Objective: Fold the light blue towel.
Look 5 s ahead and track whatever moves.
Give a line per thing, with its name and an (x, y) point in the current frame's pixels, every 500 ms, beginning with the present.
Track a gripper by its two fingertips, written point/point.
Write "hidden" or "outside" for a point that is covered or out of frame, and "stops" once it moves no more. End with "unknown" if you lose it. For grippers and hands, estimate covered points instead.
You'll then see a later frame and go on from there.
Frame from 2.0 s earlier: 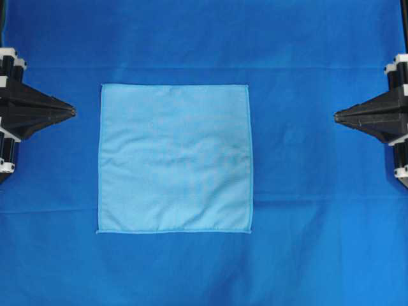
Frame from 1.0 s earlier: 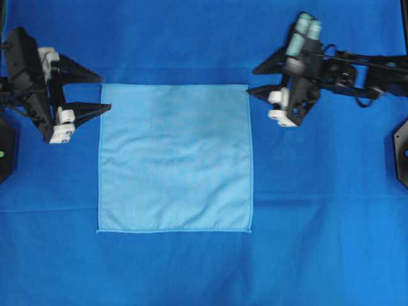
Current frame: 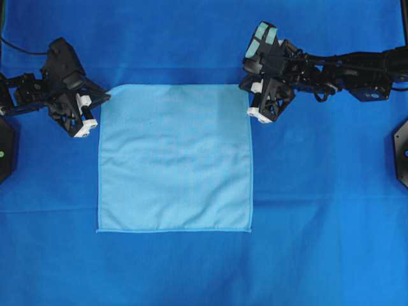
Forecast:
light blue towel: (175, 158) (175, 158) (176, 159) (176, 180) (173, 192) (173, 194) stops
robot's left gripper: (109, 94)/(111, 97) (113, 91)/(115, 95) (110, 104)/(111, 108) (105, 161)/(105, 165) (101, 211)/(100, 216) (104, 213)/(103, 218) (108, 195)/(104, 232) (107, 160)/(107, 197) (107, 149)/(112, 182) (109, 157)/(111, 169) (107, 165)/(107, 170)
robot's right gripper: (238, 89)/(242, 79) (237, 88)/(241, 78) (235, 90)/(239, 79) (234, 159)/(235, 147) (243, 213)/(243, 200) (244, 220)/(244, 208) (243, 234)/(244, 195) (239, 176)/(246, 141) (236, 175)/(245, 142) (239, 169)/(244, 150) (239, 166)/(242, 155)

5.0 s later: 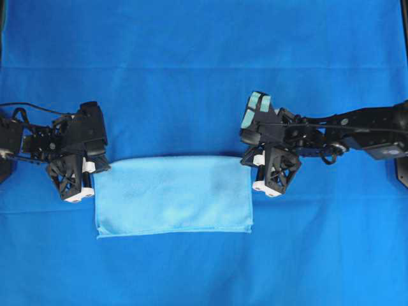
light blue towel: (174, 196) (180, 174) (189, 150) (194, 130) (222, 120) (241, 104) (284, 109) (269, 131) (247, 133) (236, 135) (228, 136)
robot's left gripper: (107, 165)/(107, 170) (114, 151)/(114, 157) (112, 144)/(112, 150) (139, 156)/(138, 163) (214, 179)/(212, 186) (243, 185)/(242, 192) (311, 199)/(310, 205) (261, 196)/(261, 202) (218, 195)/(217, 201) (224, 184)/(222, 215) (212, 172)/(209, 217)
robot's right gripper: (239, 166)/(242, 155) (246, 160)/(248, 147) (267, 139)/(268, 125) (264, 77)/(269, 65) (237, 27)/(243, 15) (235, 20)/(241, 8) (293, 31)/(300, 19) (258, 45)/(264, 35) (222, 54)/(228, 43) (213, 72)/(224, 42) (214, 75)/(227, 40)

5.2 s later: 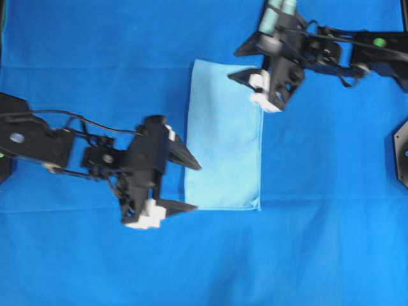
light blue towel: (224, 136) (224, 136) (224, 136) (224, 136) (224, 136) (224, 136) (223, 135) (223, 134) (223, 137) (222, 155) (221, 165)
robot's left gripper: (202, 164)/(197, 212) (147, 101)/(146, 151) (117, 96)/(117, 144) (130, 81)/(134, 126) (185, 50)/(199, 86) (193, 53)/(208, 83) (201, 72)/(203, 77) (201, 64)/(203, 70) (200, 70)/(202, 76) (197, 108)/(197, 115) (193, 169)/(192, 175)
robot's right gripper: (223, 83)/(234, 46) (275, 111)/(282, 69) (291, 120)/(298, 80) (277, 106)/(287, 68) (255, 83)/(270, 53) (252, 85)/(267, 58) (253, 79)/(259, 68) (254, 73)/(260, 62) (256, 72)/(262, 61) (258, 115)/(261, 102) (262, 171)/(263, 157)

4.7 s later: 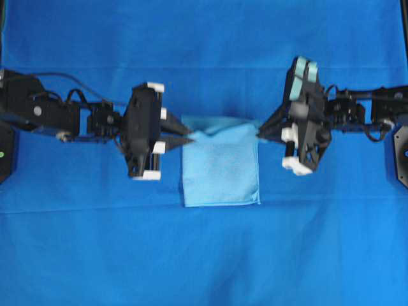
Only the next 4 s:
robot's left gripper: (194, 134)/(194, 141) (193, 179)/(192, 185) (193, 186)/(192, 194) (194, 174)/(189, 204) (166, 156)/(158, 193) (87, 116)/(80, 157) (55, 110)/(51, 147) (55, 109)/(52, 146) unknown
robot's right gripper: (260, 140)/(262, 127) (261, 182)/(263, 169) (256, 192)/(258, 179) (251, 208)/(255, 172) (274, 193)/(270, 149) (331, 149)/(329, 102) (350, 144)/(351, 100) (347, 142)/(349, 100) unknown

